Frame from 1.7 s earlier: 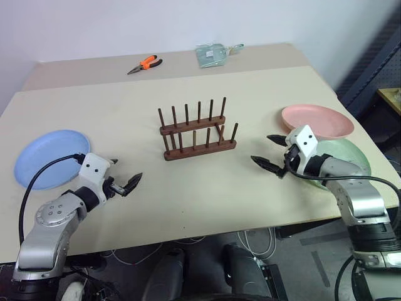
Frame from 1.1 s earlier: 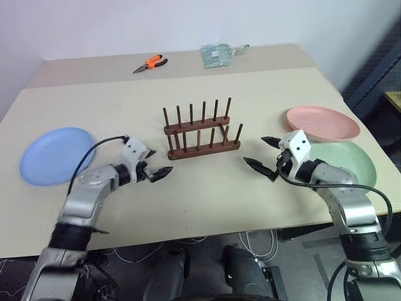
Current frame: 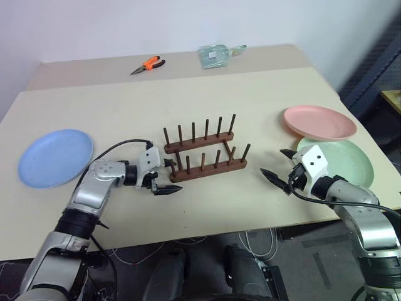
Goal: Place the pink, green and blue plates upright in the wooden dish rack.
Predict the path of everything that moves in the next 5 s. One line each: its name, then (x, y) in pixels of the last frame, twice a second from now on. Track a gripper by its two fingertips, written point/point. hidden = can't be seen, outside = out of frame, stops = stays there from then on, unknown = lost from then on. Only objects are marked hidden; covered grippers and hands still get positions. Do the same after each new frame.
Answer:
wooden dish rack: (206, 152) (204, 145) (203, 137) (203, 134) stops
pink plate: (320, 123) (319, 123) (318, 122) (316, 114) (314, 94) (285, 69) (247, 87) (239, 109) stops
green plate: (335, 164) (334, 164) (333, 164) (333, 164) (333, 164) (334, 164) (337, 164) (338, 162) (338, 157) (298, 106) (225, 62)
left gripper: (183, 187)/(177, 164) (181, 177)/(176, 162) (179, 167)/(175, 161) (186, 170)/(184, 168) (203, 176)/(201, 173) (204, 175)/(202, 172) (200, 172)/(198, 169) (203, 175)/(201, 172) (206, 178)/(204, 174) (191, 169)/(189, 166) (168, 159)/(165, 156)
right gripper: (260, 168)/(279, 150) (253, 164)/(268, 149) (246, 159)/(256, 148) (269, 143)/(280, 128) (296, 126)/(299, 119) (275, 101)/(281, 97) (240, 107)/(251, 102) (258, 141)/(275, 130) (299, 166)/(310, 156) (284, 102)/(287, 97) (230, 42)/(233, 37)

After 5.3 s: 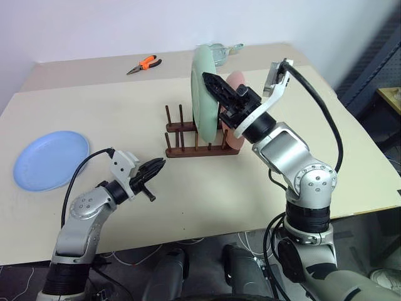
green plate: (204, 94) (203, 110) (202, 112) (209, 112) (211, 112) (201, 112) stops
blue plate: (51, 161) (50, 162) (48, 162) (54, 157) (80, 116) (141, 59) (136, 53) (135, 48) (140, 59) (157, 94) (168, 107)
left gripper: (166, 161)/(164, 158) (172, 164)/(168, 160) (105, 125)/(75, 127) (41, 167)/(39, 172) (49, 130)/(46, 134) (101, 66)/(98, 69) (77, 62)/(75, 65) (28, 71)/(21, 74) (116, 144)/(93, 143) (128, 150)/(107, 148) (132, 152)/(112, 149)
right gripper: (202, 76)/(203, 73) (196, 68)/(197, 65) (186, 107)/(203, 63) (164, 162)/(167, 118) (164, 144)/(172, 98) (154, 127)/(152, 94) (143, 110)/(142, 105) (138, 93)/(141, 88) (134, 65)/(148, 61) (150, 83)/(155, 82) (185, 95)/(192, 89)

